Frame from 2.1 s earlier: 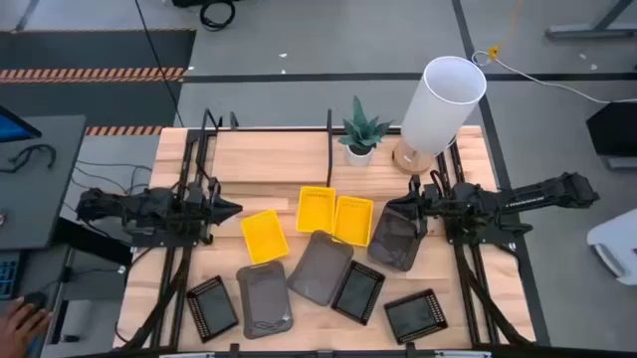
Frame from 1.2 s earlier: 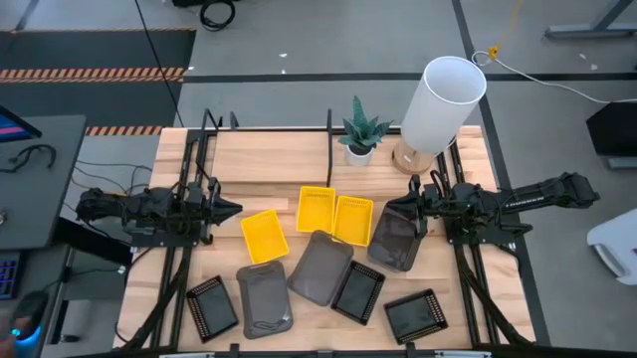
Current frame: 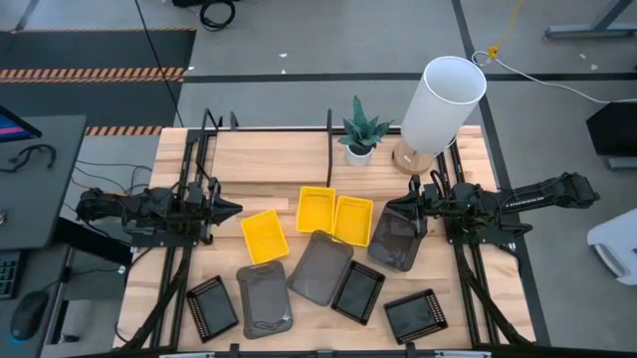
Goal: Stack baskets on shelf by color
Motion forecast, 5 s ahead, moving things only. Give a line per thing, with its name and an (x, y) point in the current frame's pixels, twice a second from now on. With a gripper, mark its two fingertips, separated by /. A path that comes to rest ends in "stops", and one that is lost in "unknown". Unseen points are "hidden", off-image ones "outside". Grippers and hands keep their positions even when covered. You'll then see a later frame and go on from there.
robot's right gripper: (386, 204)/(386, 202) (387, 201)/(387, 200) (405, 179)/(405, 177) (356, 186)/(356, 184) (322, 218)/(322, 216) (310, 256)/(313, 250) (301, 285)/(305, 275) (302, 301)/(306, 290) (304, 298)/(308, 287) (301, 299)/(305, 288) (306, 301)/(310, 291)

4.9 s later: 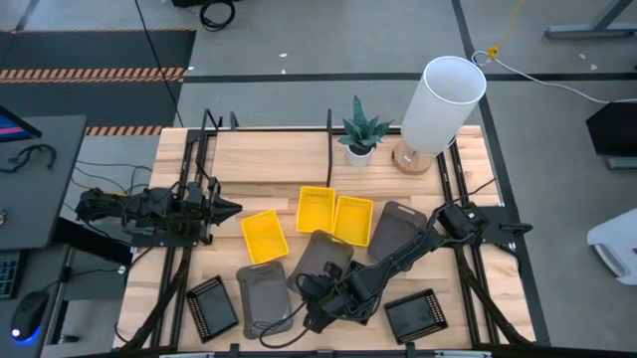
translucent gray tray: (320, 267) (320, 266) (319, 264) (320, 262) (333, 253) (354, 238) (379, 225) (398, 225) (401, 232) (401, 239) (401, 240)
robot's right gripper: (305, 301)/(309, 290) (310, 303)/(313, 294) (312, 299)/(312, 298) (312, 298)/(312, 297) (318, 290)/(318, 290) (349, 279)/(349, 279) (374, 262)/(374, 262) (389, 261)/(389, 261) (389, 268)/(390, 266) (392, 270)/(395, 267) (388, 275)/(395, 262)

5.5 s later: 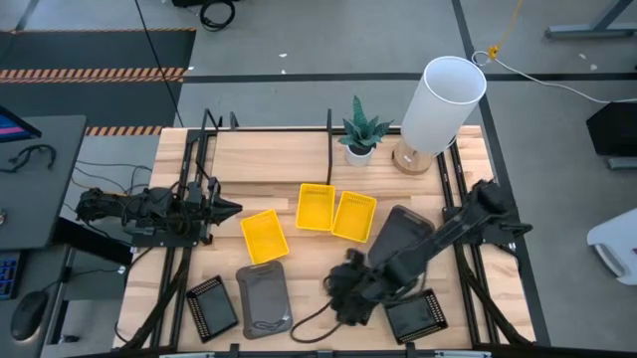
translucent gray tray: (265, 299) (265, 299) (265, 299) (265, 299) (265, 299) (270, 295) (291, 277) (315, 256) (353, 236) (390, 231) (401, 236)
robot's right gripper: (327, 296)/(330, 281) (287, 329)/(286, 314) (273, 344)/(271, 328) (268, 344)/(266, 329) (272, 337)/(270, 324) (277, 330)/(276, 326) (281, 327)/(281, 327) (313, 297)/(313, 297) (344, 274)/(344, 273) (381, 259)/(381, 259) (385, 269)/(385, 269)

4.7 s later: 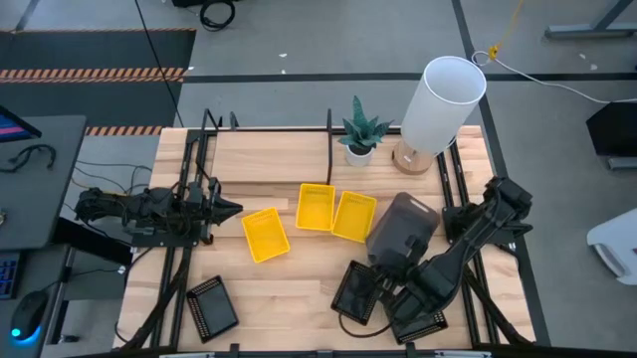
translucent gray tray: (401, 242) (400, 242) (398, 243) (397, 244) (396, 245) (397, 244) (398, 243) (395, 244) (378, 245) (343, 244) (309, 229)
translucent gray tray: (403, 233) (400, 238) (398, 242) (397, 243) (395, 245) (396, 243) (398, 242) (395, 243) (378, 244) (343, 242) (309, 227)
translucent gray tray: (400, 242) (399, 242) (398, 243) (397, 244) (396, 245) (397, 244) (398, 243) (395, 244) (378, 246) (343, 245) (309, 230)
black slotted basket: (358, 292) (357, 295) (356, 295) (356, 295) (356, 295) (356, 296) (355, 296) (352, 300) stops
robot's right gripper: (384, 263)/(384, 263) (385, 271)/(385, 271) (386, 274)/(389, 270) (382, 270)/(387, 262) (373, 275)/(380, 263) (372, 278)/(380, 265) (377, 272)/(381, 266) (379, 271)/(380, 270) (367, 273)/(368, 272) (332, 280)/(332, 278) (305, 263)/(305, 262)

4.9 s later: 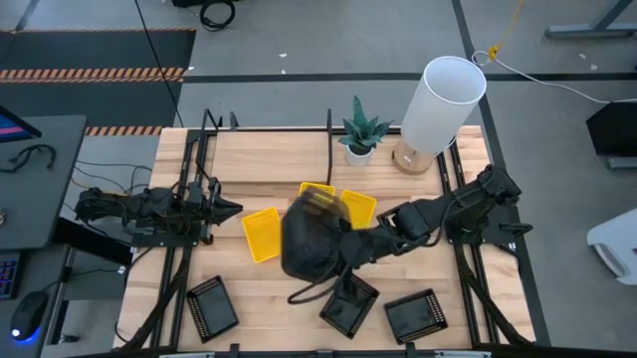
translucent gray tray: (315, 236) (285, 202) (286, 159) (291, 144) (292, 141) (298, 147) (305, 147) (308, 148) stops
translucent gray tray: (315, 234) (285, 200) (286, 157) (291, 142) (292, 139) (298, 145) (305, 145) (308, 146) stops
translucent gray tray: (315, 237) (285, 203) (286, 160) (291, 145) (292, 142) (298, 148) (305, 148) (308, 149) stops
robot's right gripper: (313, 268)/(313, 267) (287, 233)/(287, 232) (284, 185)/(285, 184) (289, 178)/(289, 176) (286, 170)/(286, 168) (295, 179)/(295, 178) (301, 174)/(301, 173) (305, 177)/(305, 175) (306, 178)/(306, 175) (304, 178)/(305, 169) (301, 183)/(302, 171)

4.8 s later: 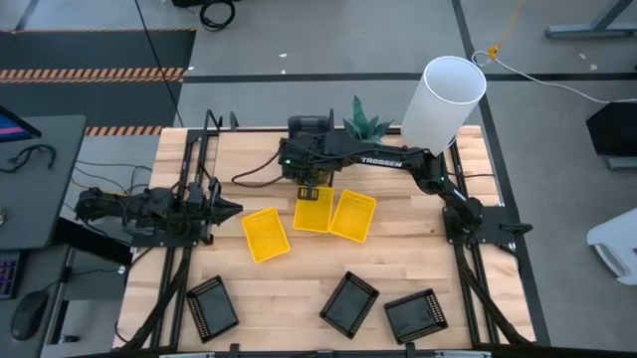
yellow basket: (314, 209) (314, 209) (314, 209) (313, 209) (313, 208) (325, 209) (344, 204) (350, 212) stops
robot's right gripper: (301, 178)/(303, 167) (308, 203)/(309, 191) (309, 231)/(310, 220) (307, 233)/(308, 223) (308, 231)/(308, 230) (318, 236)/(318, 236) (339, 228)/(339, 228) (342, 236)/(343, 233) (338, 238)/(340, 230) (293, 251)/(293, 242) (274, 255)/(275, 239)

